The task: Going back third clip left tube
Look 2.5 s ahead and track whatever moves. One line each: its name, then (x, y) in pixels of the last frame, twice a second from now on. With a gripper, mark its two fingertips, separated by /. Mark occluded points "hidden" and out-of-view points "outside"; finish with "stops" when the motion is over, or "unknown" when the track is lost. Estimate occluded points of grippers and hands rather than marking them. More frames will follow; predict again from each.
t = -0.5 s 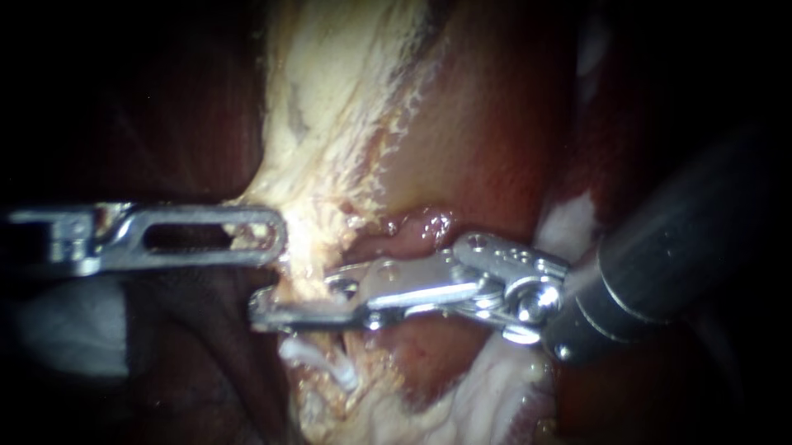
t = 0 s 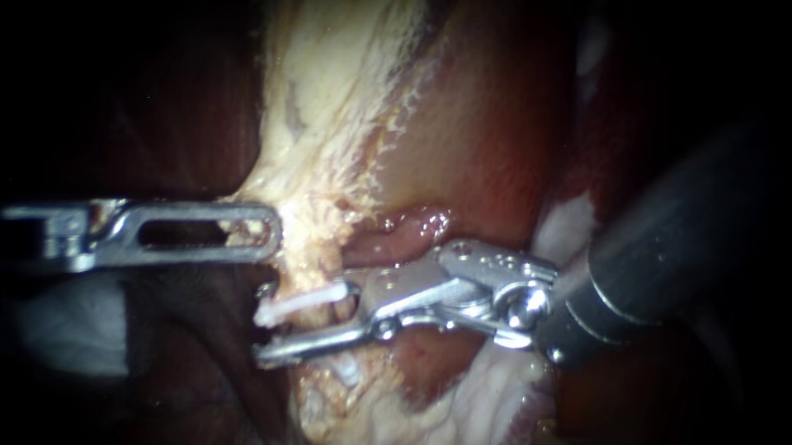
white surgical clip: (302, 303) (304, 295) (297, 297) (295, 295) (323, 292) (359, 293)
pale gallbladder with tubes: (337, 155) (337, 156) (334, 156) (333, 156) (346, 155) (374, 153)
left gripper: (280, 236)/(276, 224) (282, 241)/(278, 229) (277, 240)/(273, 227) (276, 236)/(272, 224) (306, 237)/(302, 226) (359, 235)/(355, 224)
right gripper: (264, 292)/(259, 358) (270, 278)/(260, 362) (325, 272)/(350, 362) (462, 230)/(475, 328) (494, 226)/(509, 325) (494, 226)/(509, 325)

